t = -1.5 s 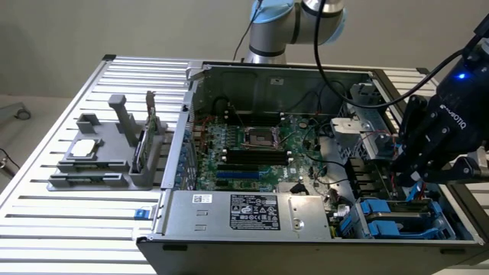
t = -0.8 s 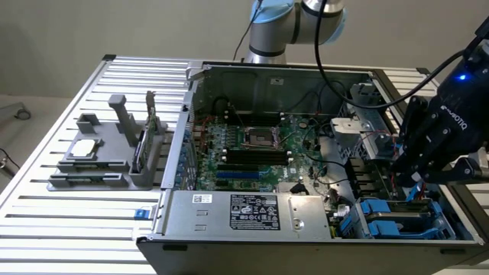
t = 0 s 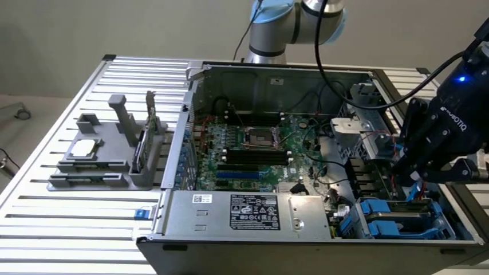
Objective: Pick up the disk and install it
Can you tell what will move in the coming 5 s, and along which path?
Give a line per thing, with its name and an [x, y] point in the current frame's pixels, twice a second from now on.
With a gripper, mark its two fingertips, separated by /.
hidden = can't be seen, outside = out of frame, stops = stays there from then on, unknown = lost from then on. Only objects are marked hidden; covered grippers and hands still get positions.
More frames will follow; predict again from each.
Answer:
hard drive in blue caddy: [390, 202] [390, 203] [390, 203] [390, 204] [390, 205] [390, 206] [390, 209] [390, 211] stops
gripper: [400, 186]/[395, 174] [398, 182]/[396, 178] [398, 183]/[396, 178] [398, 185]/[396, 180] [397, 187]/[395, 183] [398, 188]/[396, 184] [399, 192]/[397, 189] [400, 198]/[399, 194] [398, 201]/[397, 197] stops

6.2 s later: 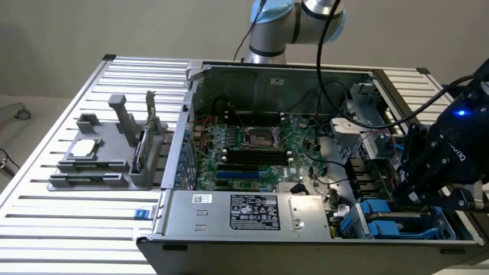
gripper: [398, 202]/[396, 198] [398, 202]/[396, 198] [398, 203]/[396, 199] [397, 203]/[396, 199] [398, 203]/[396, 199] [398, 204]/[396, 200] [399, 207]/[396, 198] [401, 212]/[395, 195] [404, 211]/[396, 194] [406, 211]/[399, 194] [399, 210]/[393, 195]

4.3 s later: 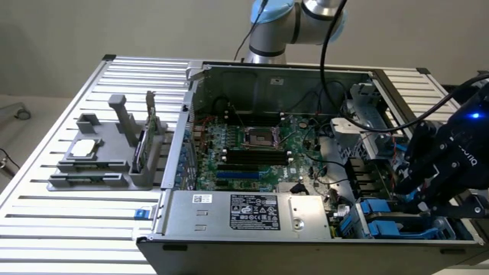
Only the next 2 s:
gripper: [406, 211]/[398, 194] [402, 211]/[395, 194] [393, 203]/[392, 201] stops

